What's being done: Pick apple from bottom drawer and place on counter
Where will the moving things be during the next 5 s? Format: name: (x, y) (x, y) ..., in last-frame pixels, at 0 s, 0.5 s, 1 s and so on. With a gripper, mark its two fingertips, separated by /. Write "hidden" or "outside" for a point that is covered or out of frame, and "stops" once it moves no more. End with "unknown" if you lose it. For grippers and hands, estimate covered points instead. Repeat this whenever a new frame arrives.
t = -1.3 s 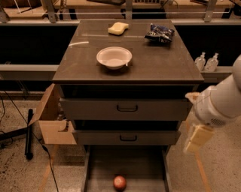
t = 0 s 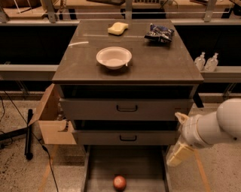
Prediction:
robot gripper: (168, 164)/(175, 114) (159, 173)/(168, 127) (152, 180)/(160, 137) (144, 189)/(152, 148) (142, 190)/(150, 152) (142, 189)/(152, 153) (140, 188)/(149, 154) (137, 187)/(145, 154) (135, 183)/(140, 152) (133, 183)/(137, 153) (132, 183)/(134, 153)

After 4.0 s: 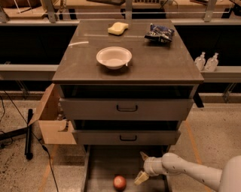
red apple: (120, 183) (120, 183) (120, 183) (120, 183) (120, 183) (120, 183) (119, 182) (120, 179) (124, 175) (128, 170) (139, 165)
robot gripper: (135, 183)/(140, 152) (133, 183)/(137, 153) (132, 183)/(134, 153) (129, 186)/(132, 156) (124, 189)/(128, 158) (120, 190)/(124, 159) (118, 190)/(121, 162) (118, 187)/(120, 163) (120, 182)/(124, 162) (123, 176)/(127, 161) (133, 171)/(139, 157)

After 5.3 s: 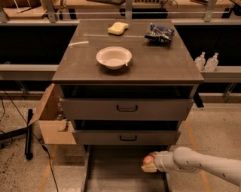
red apple: (149, 162) (156, 163) (163, 164) (176, 161) (184, 149) (188, 141) (191, 126) (187, 103) (177, 84) (167, 67) (160, 54)
robot gripper: (142, 168)/(149, 154) (148, 168)/(156, 155) (155, 169)/(163, 156) (166, 166)/(175, 151) (173, 156)/(182, 138) (176, 149)/(185, 128) (178, 135)/(187, 113) (174, 112)/(183, 90) (164, 92)/(174, 72) (155, 74)/(165, 56) (148, 60)/(159, 43)

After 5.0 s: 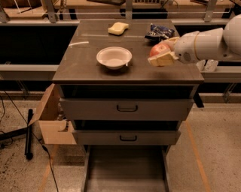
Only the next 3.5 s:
red apple: (160, 54) (162, 50) (162, 49) (162, 50) (157, 53) (149, 54) (139, 51) (140, 52)
robot gripper: (148, 60)/(159, 43) (150, 55)/(162, 39) (151, 54)/(163, 38) (151, 55)/(163, 37) (148, 61)/(163, 37) (148, 68)/(166, 39) (155, 69)/(174, 38) (166, 72)/(188, 41)

